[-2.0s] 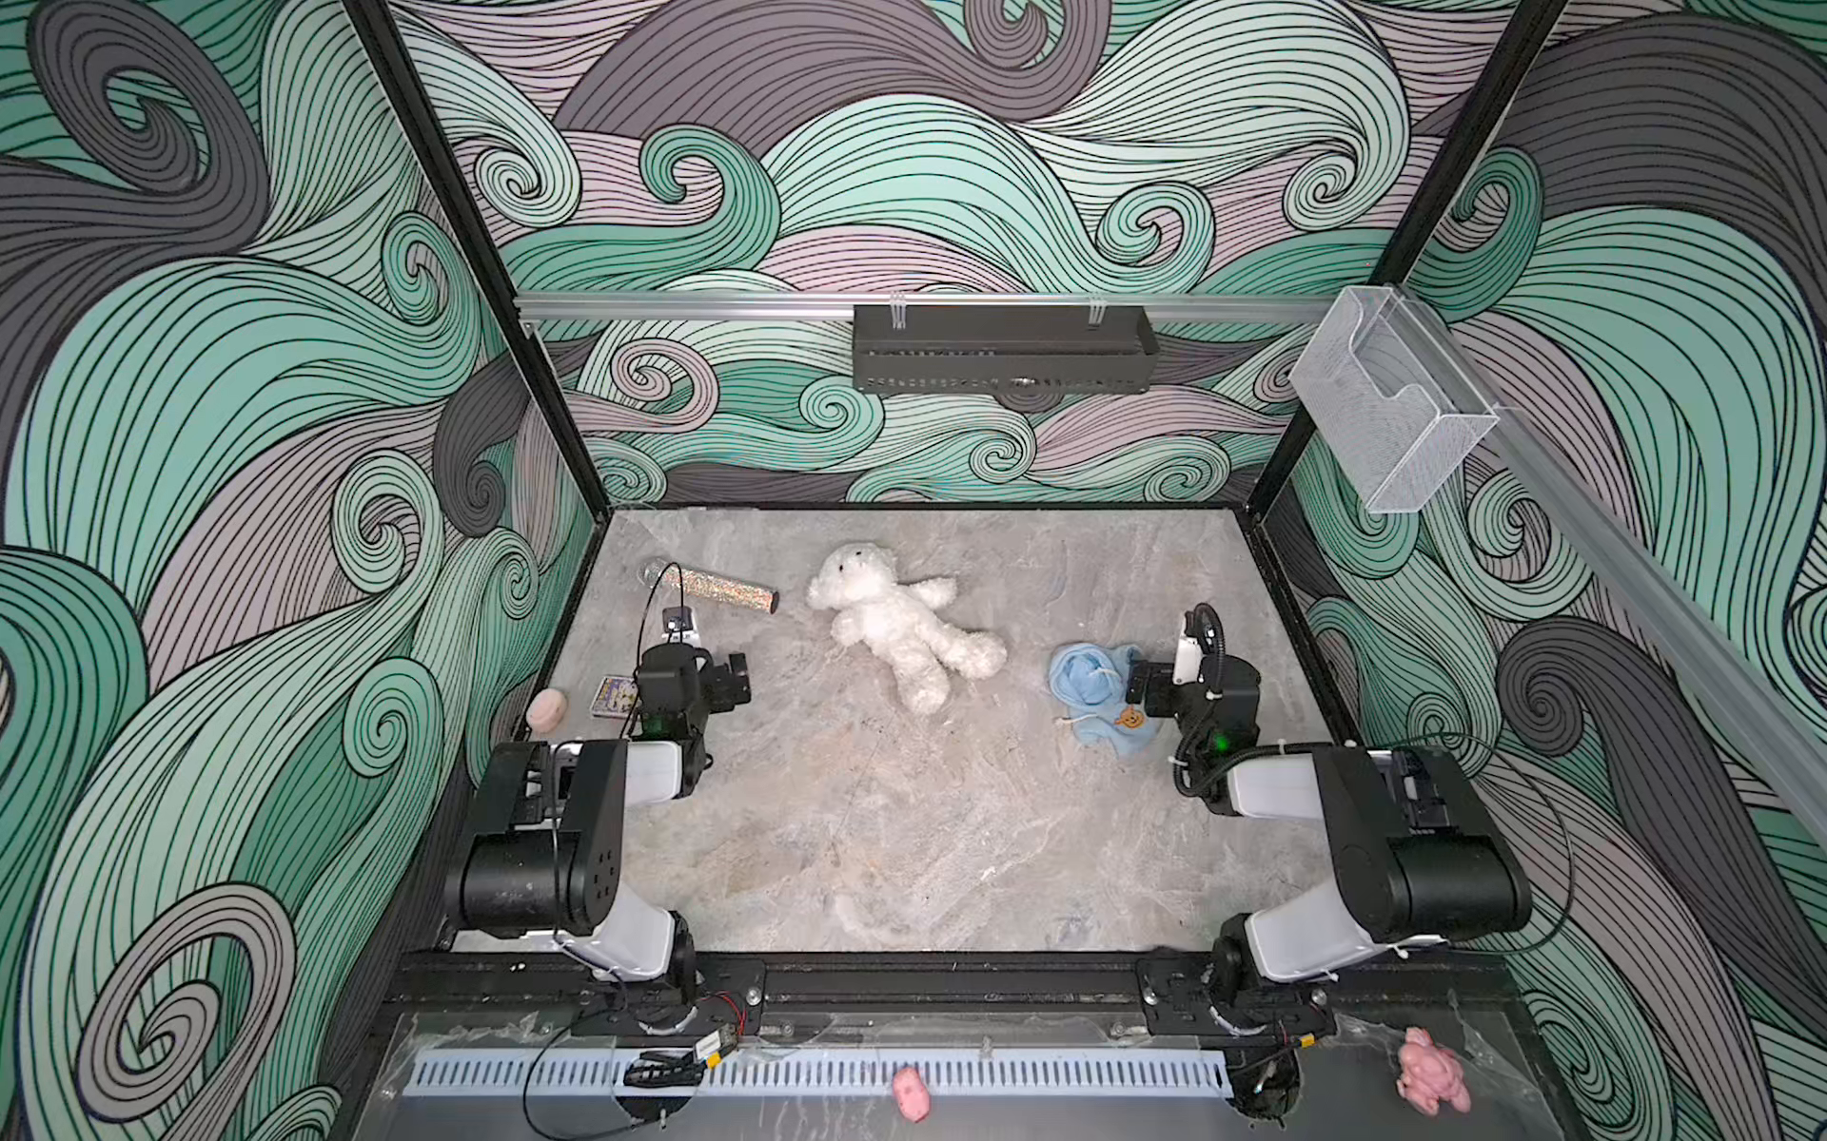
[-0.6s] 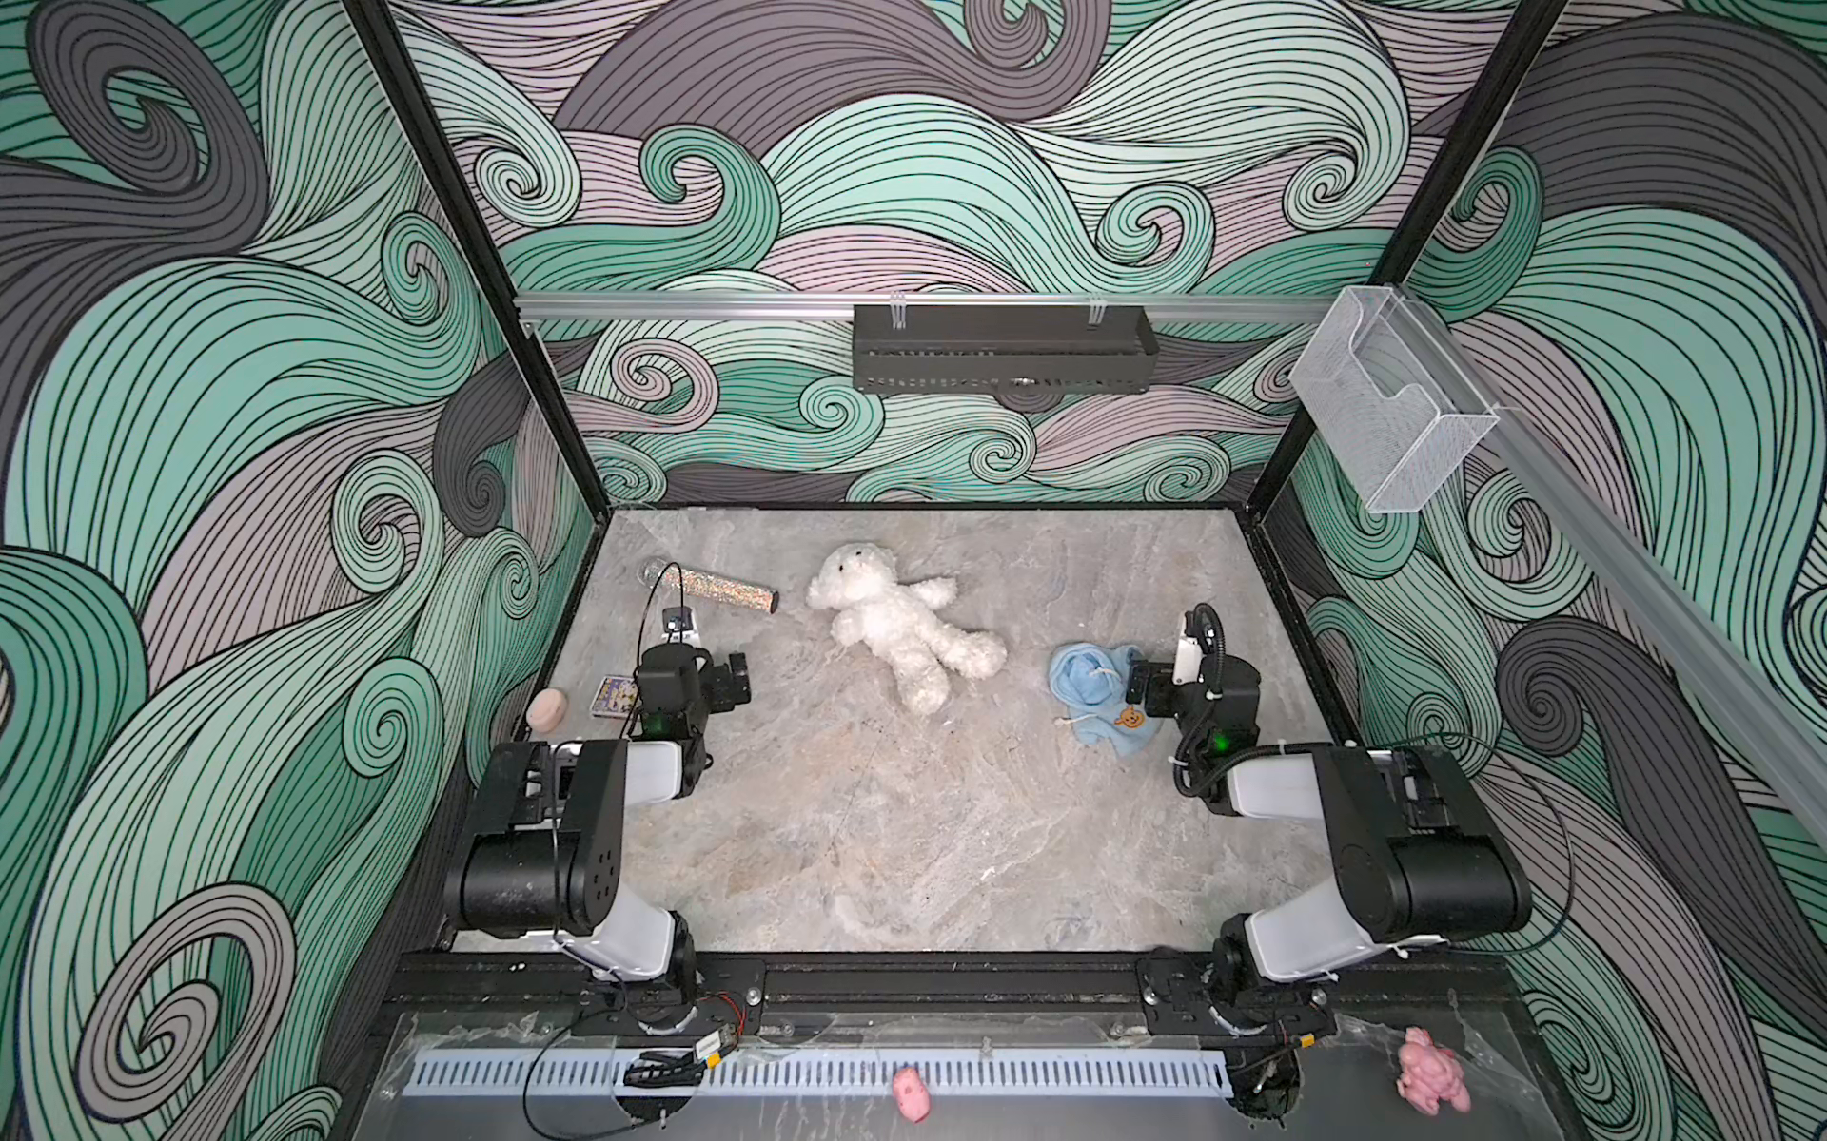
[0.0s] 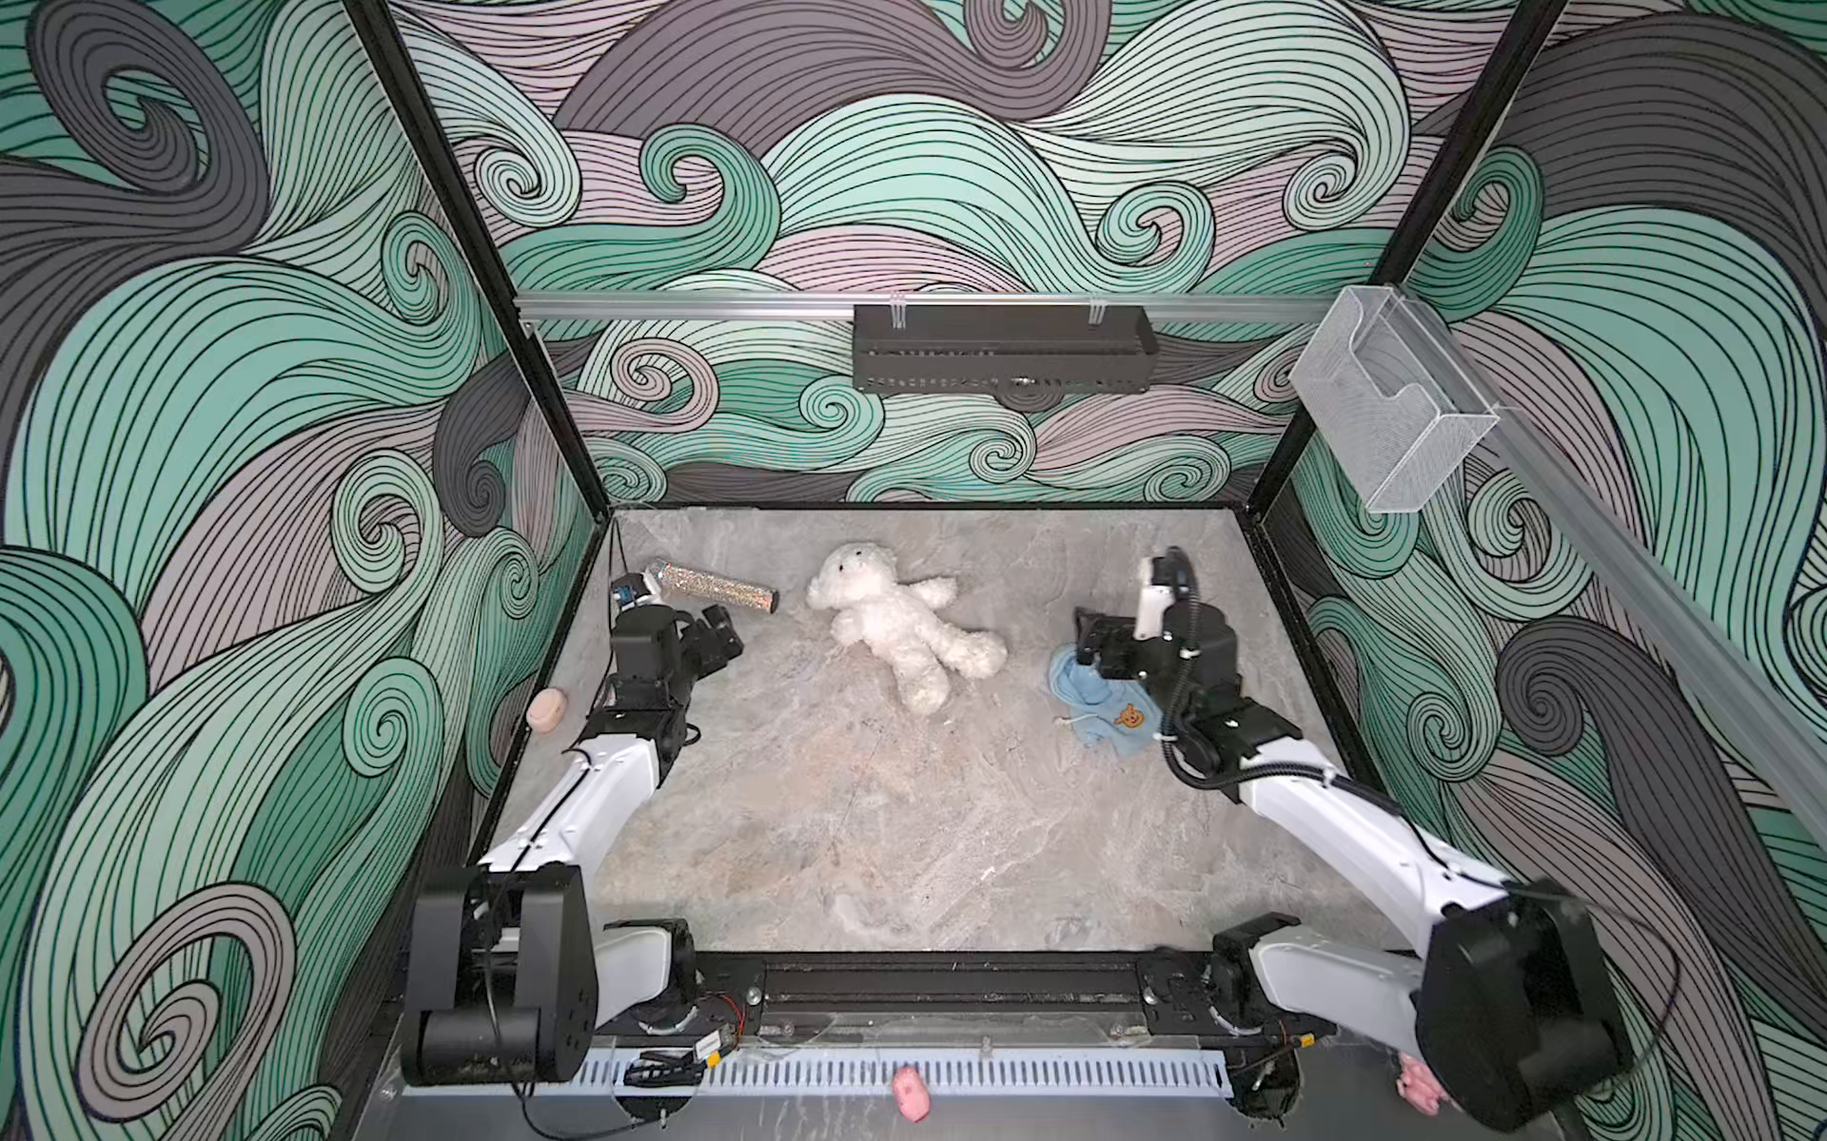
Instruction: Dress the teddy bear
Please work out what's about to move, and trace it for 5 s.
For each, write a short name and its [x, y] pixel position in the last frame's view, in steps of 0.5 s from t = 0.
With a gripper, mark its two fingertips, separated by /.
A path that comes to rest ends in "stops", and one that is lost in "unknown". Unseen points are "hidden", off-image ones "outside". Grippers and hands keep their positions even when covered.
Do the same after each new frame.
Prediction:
white teddy bear: [902, 622] [902, 622] [922, 653] [924, 679] [921, 679] [916, 679] [916, 679] [916, 679] [899, 698] [871, 707] [892, 701]
small blue hoodie: [1099, 693] [1099, 693] [1099, 693] [1099, 693] [1089, 692] [1049, 689] [1041, 695] [1007, 694] [894, 674] [841, 651] [820, 652]
robot's left gripper: [670, 640]/[728, 612] [832, 602]/[881, 586] [879, 656]/[901, 650] [870, 690]/[907, 679] [833, 664]/[885, 658] [989, 693]/[1032, 728] [1013, 678]/[1055, 710] [1030, 670]/[1031, 671] [845, 655]/[846, 655] [822, 647]/[822, 646] [783, 604]/[784, 603]
robot's right gripper: [1080, 611]/[1143, 615] [1010, 649]/[1069, 647] [1018, 661]/[1081, 661] [1051, 671]/[1098, 677] [1054, 656]/[1055, 656] [1043, 658]/[1044, 659] [1032, 647]/[1032, 647] [1027, 636]/[1040, 651] [983, 658]/[1032, 665] [928, 690]/[975, 689] [886, 720]/[933, 716]

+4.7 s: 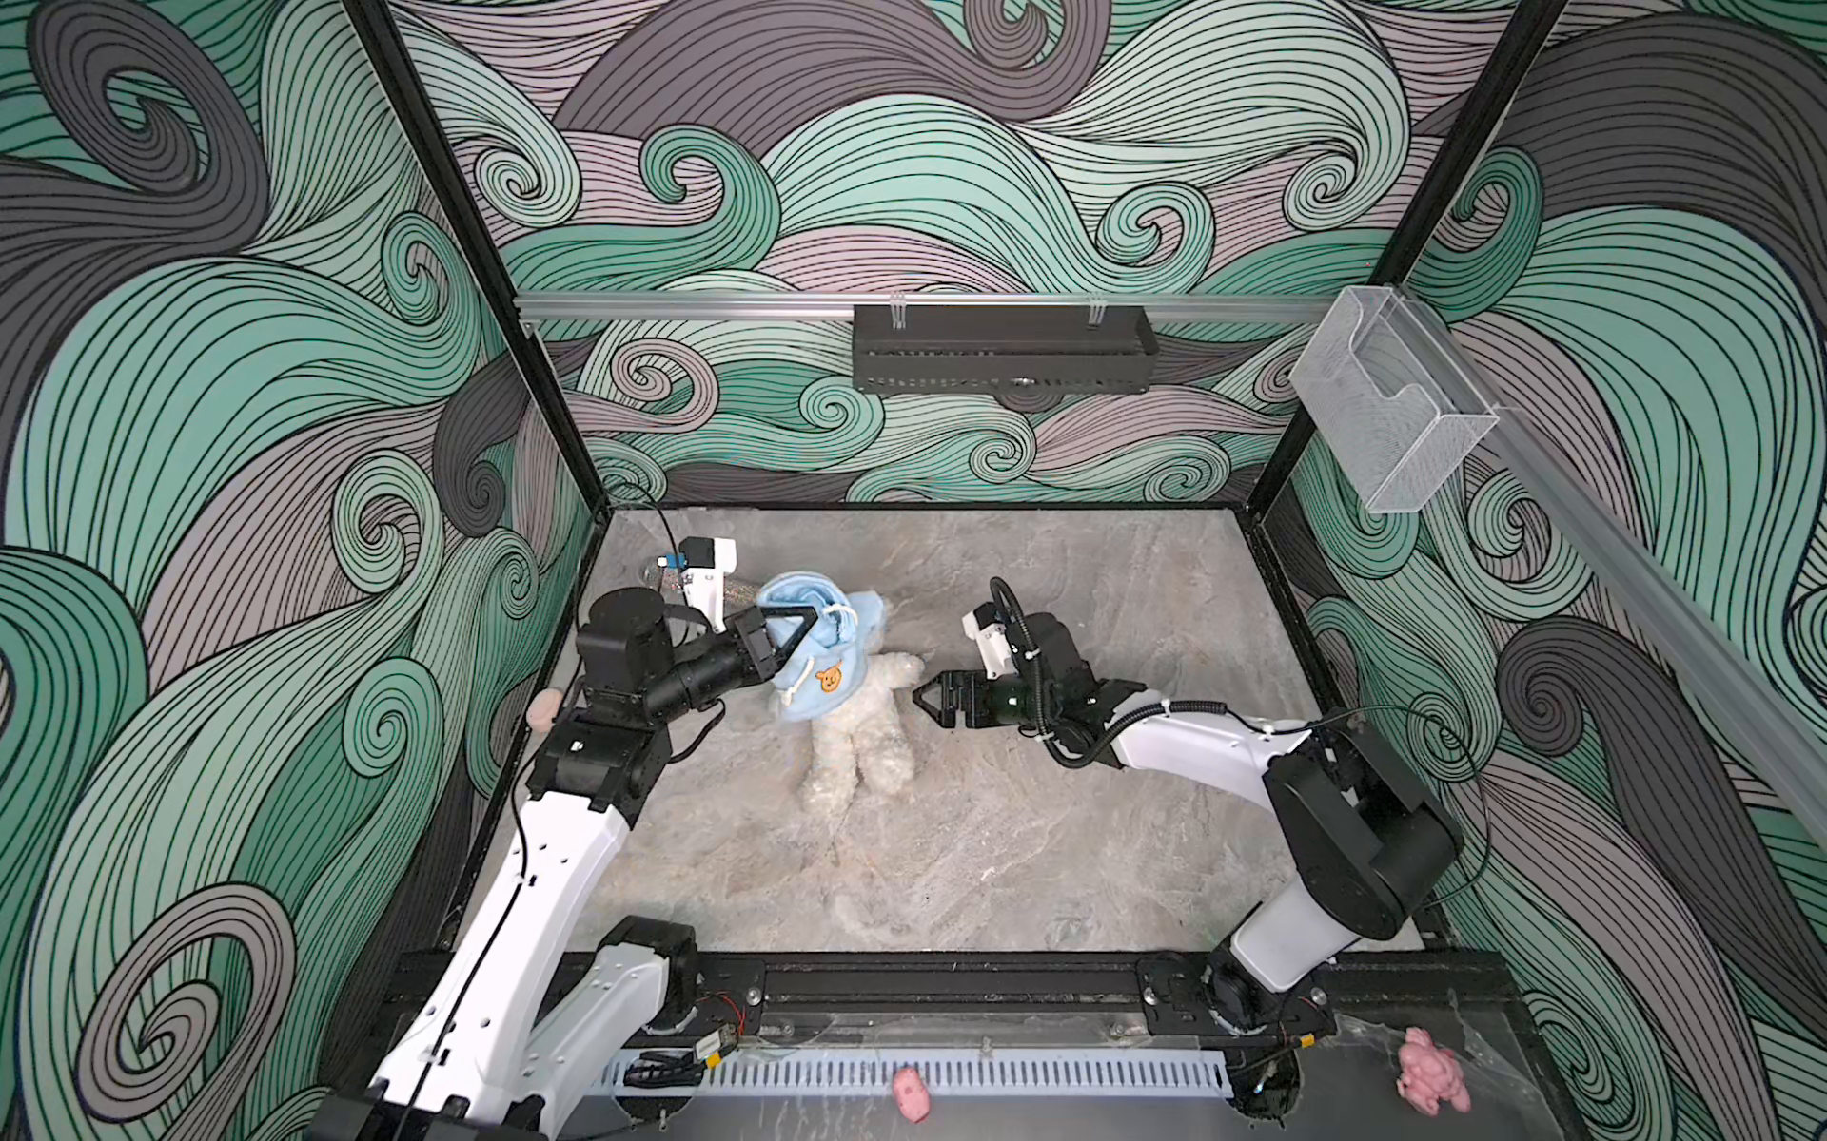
white teddy bear: [859, 710] [914, 695] [968, 679] [1025, 669] [1070, 662] stops
small blue hoodie: [819, 642] [821, 659] [822, 676] [811, 706] [798, 734] [792, 738] [791, 741] [816, 745] [859, 750] stops
robot's left gripper: [813, 614]/[814, 614] [778, 617]/[779, 616] [806, 640]/[807, 640] [850, 693]/[855, 688] [754, 684]/[814, 672] [799, 733]/[849, 738] [816, 726]/[826, 728] [884, 714]/[886, 714] [897, 716]/[898, 716] [871, 733]/[900, 737] [866, 736]/[898, 746]
robot's right gripper: [916, 696]/[963, 694] [876, 744]/[908, 743] [995, 730]/[996, 731] [1070, 725]/[1080, 728] [1078, 688]/[1117, 689] [1058, 686]/[1095, 686] [1050, 688]/[1086, 688] [941, 751]/[969, 734] [901, 730]/[914, 724] stops

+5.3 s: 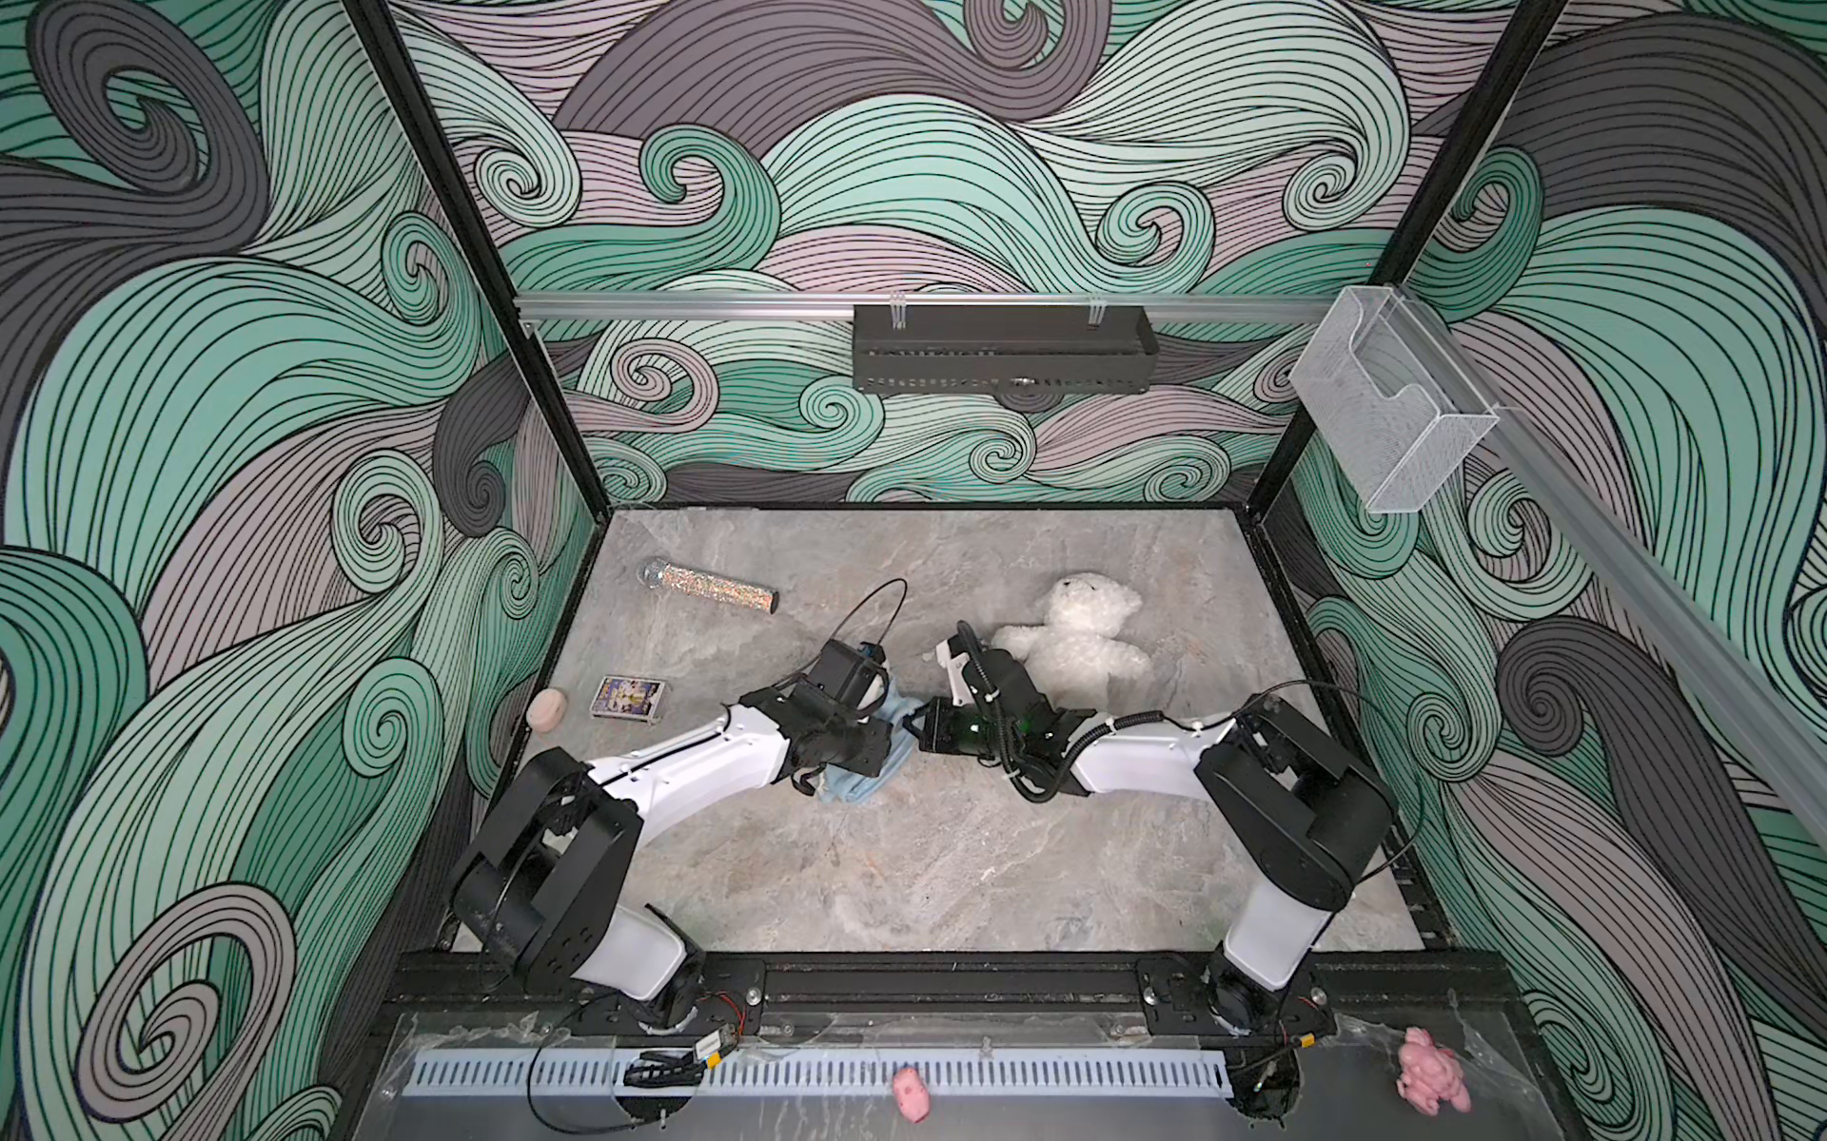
white teddy bear: [1070, 662] [1070, 662] [1070, 662] [1070, 662] [1082, 690] [1088, 696] [1080, 709] [1041, 775] [1007, 808] [995, 796] [993, 796]
small blue hoodie: [868, 747] [869, 746] [873, 742] [876, 733] [882, 730] [882, 730] [880, 723] [875, 697] [891, 703] stops
robot's left gripper: [857, 738]/[888, 749] [859, 744]/[880, 752] [868, 721]/[870, 721] [871, 709]/[873, 710] [877, 701]/[878, 701] [877, 701]/[878, 701] [877, 701]/[878, 701] [872, 680]/[874, 680] [888, 694]/[890, 695] [898, 702]/[899, 703] [905, 703]/[907, 705]
robot's right gripper: [906, 721]/[907, 721] [904, 716]/[904, 717] [914, 722]/[939, 722] [997, 671]/[1036, 673] [1044, 671]/[1107, 671] [1018, 657]/[1074, 631] [1029, 661]/[1054, 641] [984, 745]/[992, 736] [941, 775]/[943, 767] [944, 750]/[949, 745] [938, 737]/[944, 733]

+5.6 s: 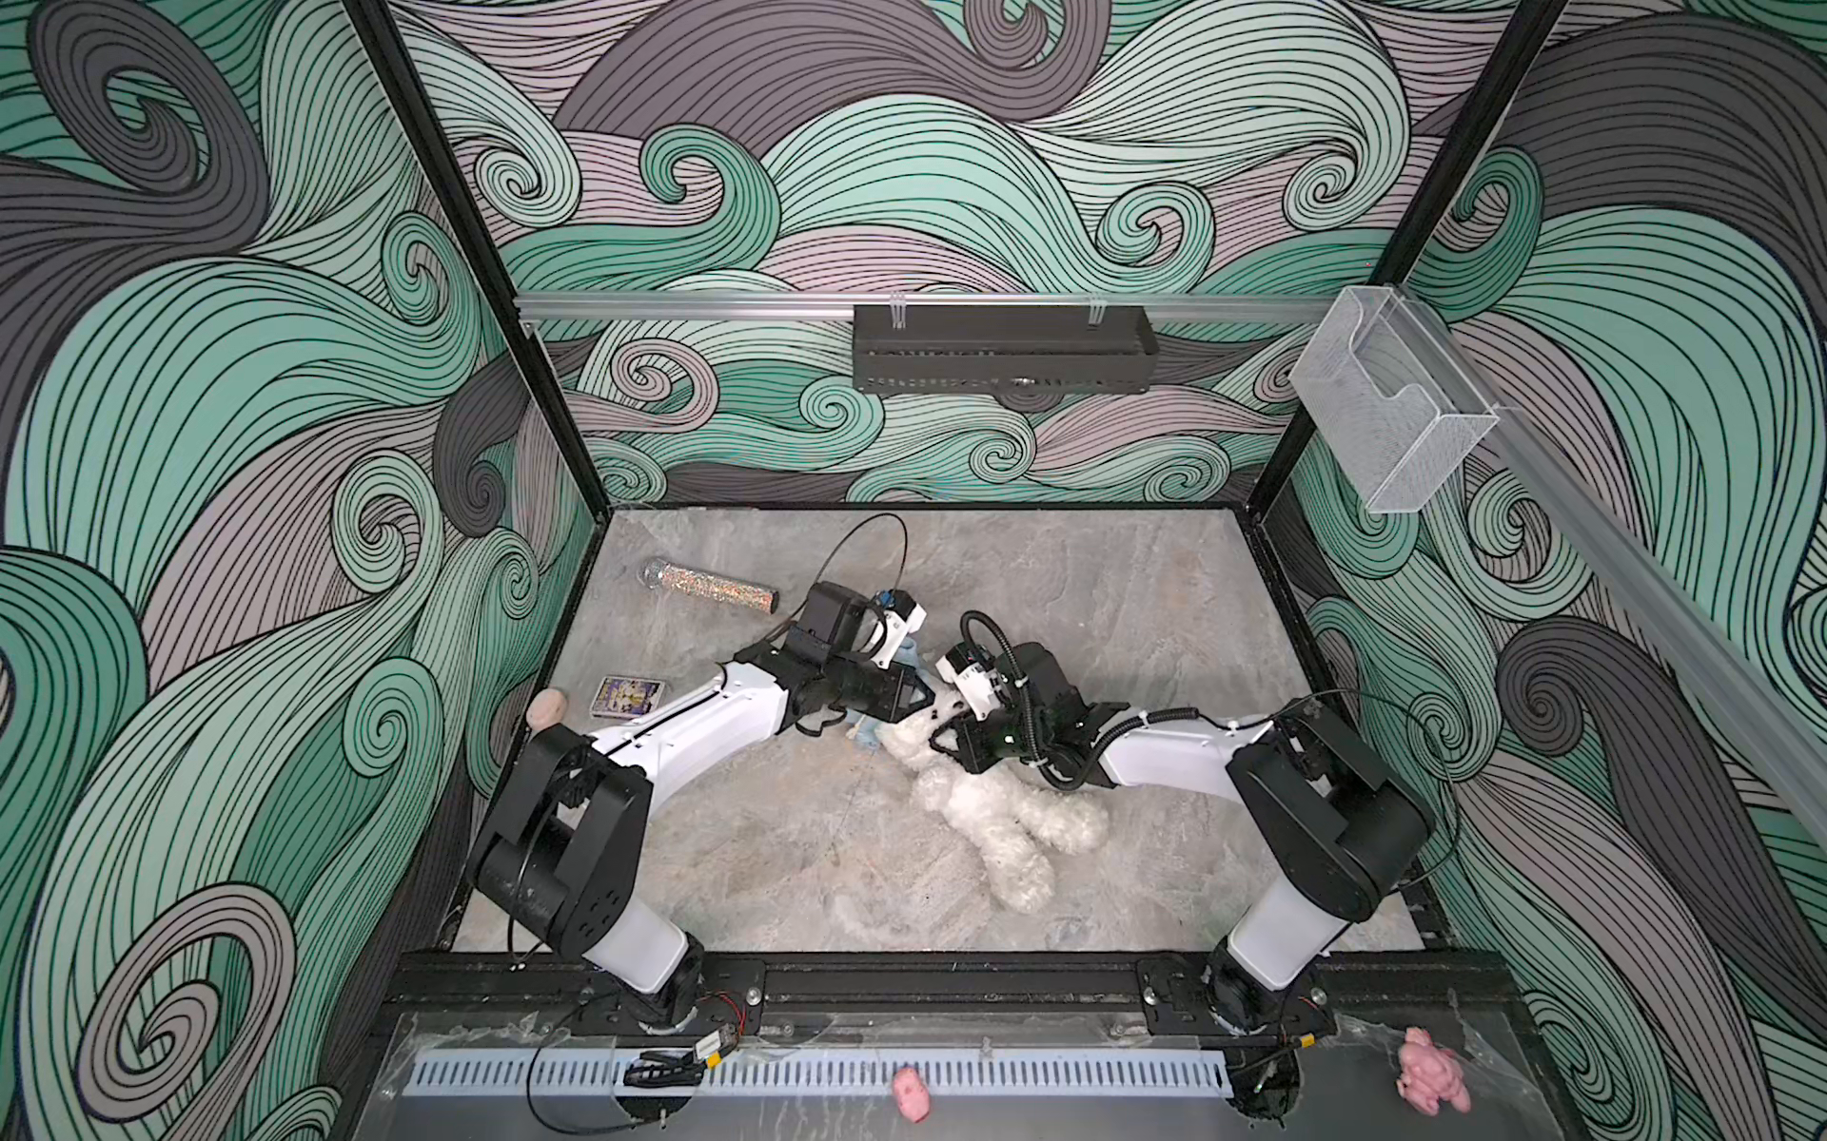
robot's left gripper: [929, 698]/[935, 700] [903, 686]/[905, 686] [885, 693]/[887, 694] [902, 694]/[903, 694] [903, 697]/[905, 697] [908, 700]/[909, 700] [911, 708]/[913, 708] [925, 706]/[929, 706] [944, 694]/[952, 694] [936, 698]/[937, 698] [925, 704]/[926, 704]
robot's right gripper: [928, 741]/[935, 737] [940, 744]/[946, 739] [962, 745]/[967, 739] [966, 734]/[973, 728] [956, 767]/[960, 759] [946, 788]/[947, 782] [948, 729]/[952, 726] [938, 731]/[944, 727] [933, 726]/[939, 723] [948, 719]/[954, 716] [961, 714]/[969, 711]

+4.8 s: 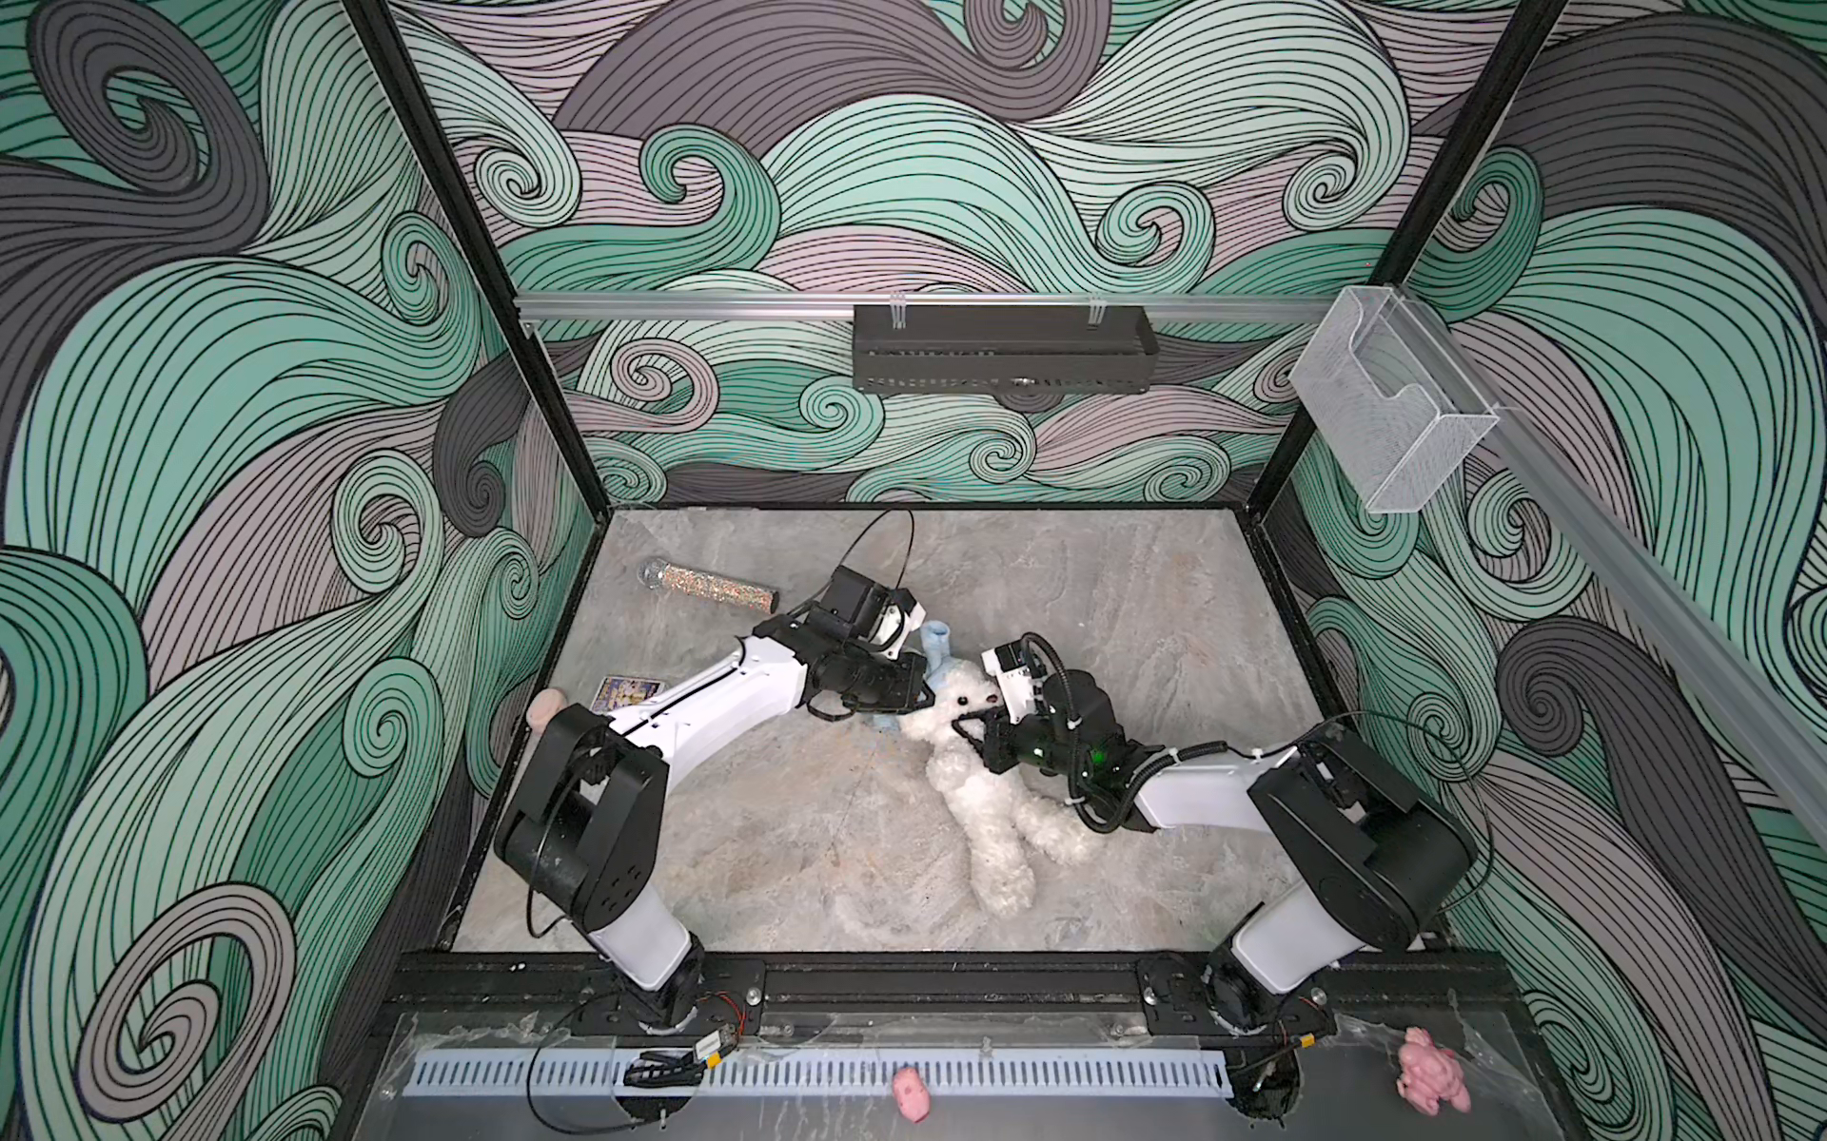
small blue hoodie: [908, 676] [908, 674] [907, 674] [902, 679] [896, 685] [913, 690] [925, 695] [928, 704] [931, 713] stops
robot's left gripper: [928, 701]/[930, 701] [937, 702]/[938, 702] [955, 686]/[962, 684] [972, 670]/[981, 667] [960, 680]/[979, 675] [873, 642]/[901, 639] [882, 696]/[894, 696] [919, 700]/[937, 701] [932, 719]/[952, 719] [921, 721]/[942, 722] [908, 723]/[932, 726]
robot's right gripper: [953, 718]/[960, 715] [954, 712]/[962, 710] [942, 718]/[948, 715] [932, 718]/[938, 714] [934, 722]/[940, 718] [952, 732]/[958, 726] [968, 736]/[973, 730] stops

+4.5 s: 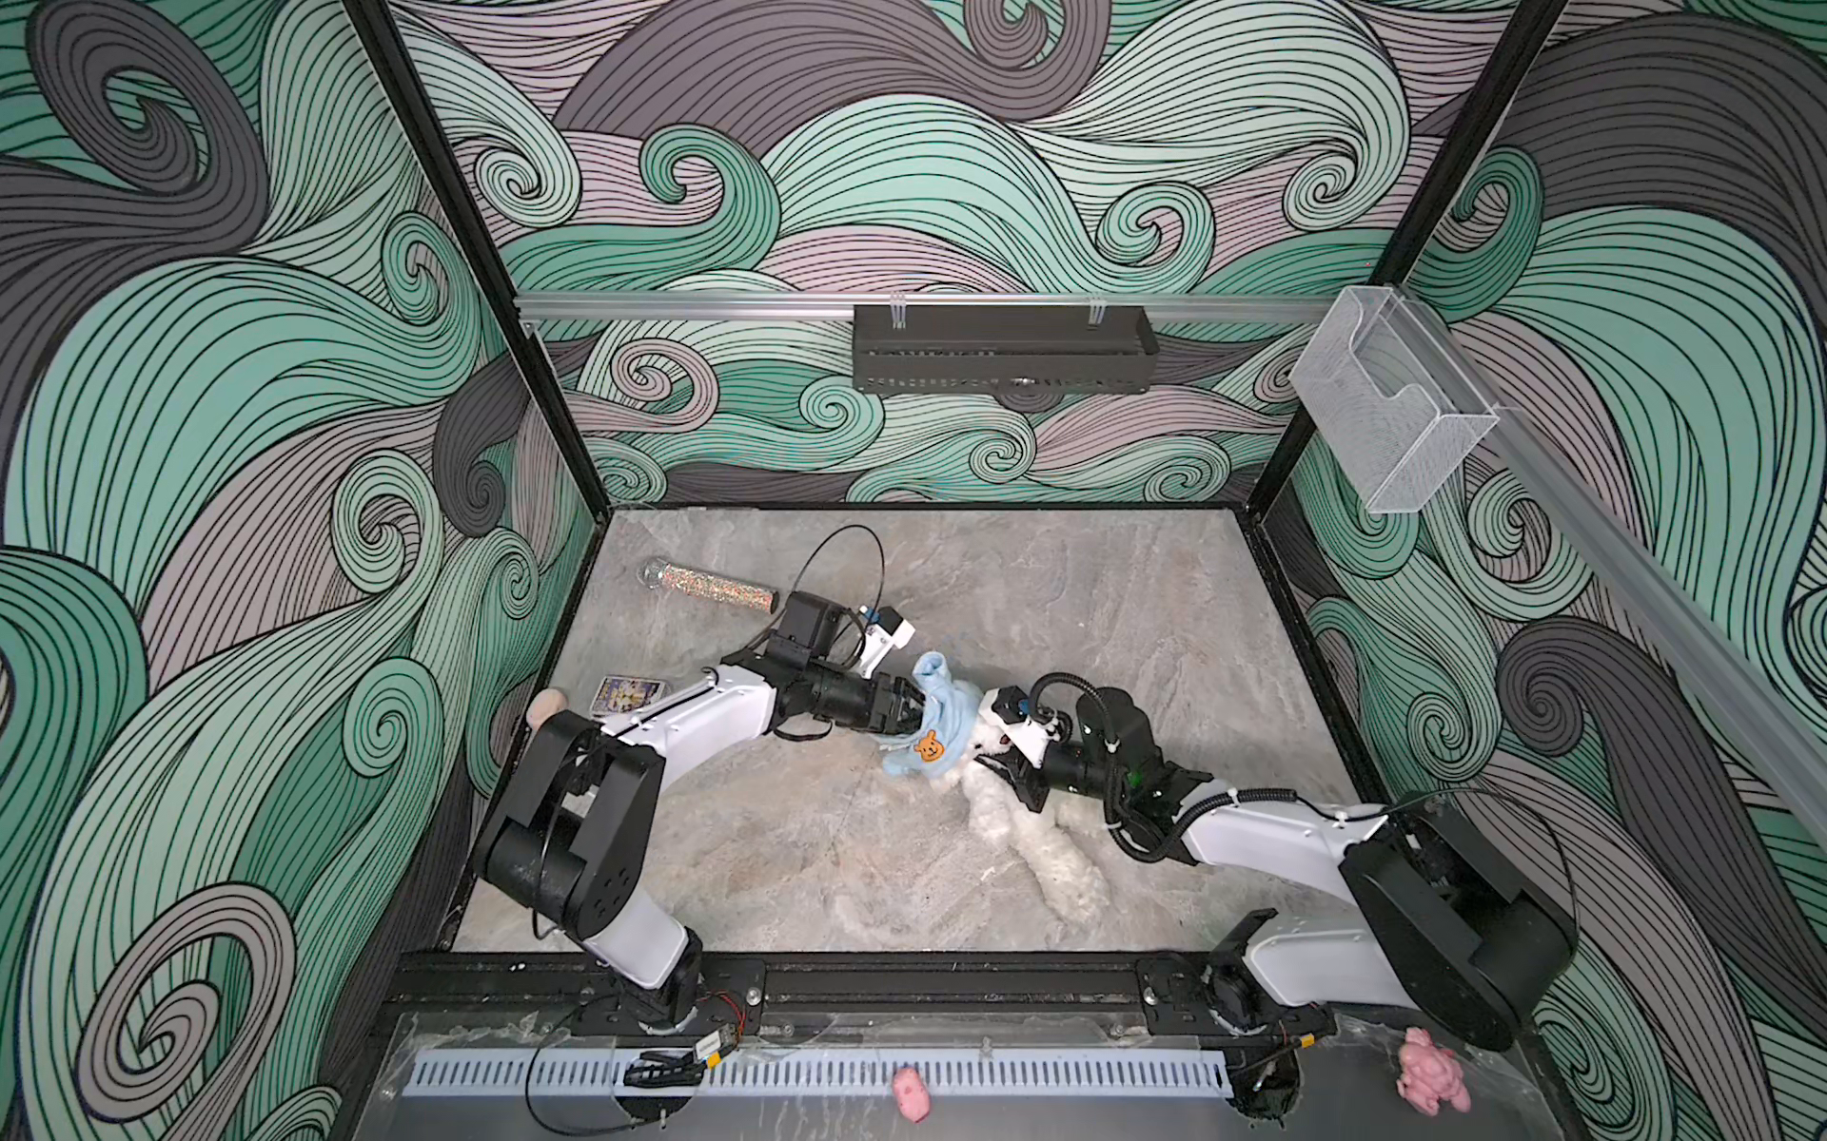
white teddy bear: [1022, 796] [1022, 796] [1022, 796] [1022, 795] [1020, 792] [1019, 790] [1022, 793] [1016, 787] [1011, 759] stops
robot's right gripper: [968, 750]/[973, 741] [968, 750]/[972, 741] [966, 752]/[970, 743] [963, 750]/[967, 742] [960, 752]/[963, 743] [958, 752]/[961, 742] [960, 753]/[964, 744] [963, 740]/[982, 715] [987, 721]/[1016, 690] [955, 683]/[968, 677] [964, 680]/[965, 680]

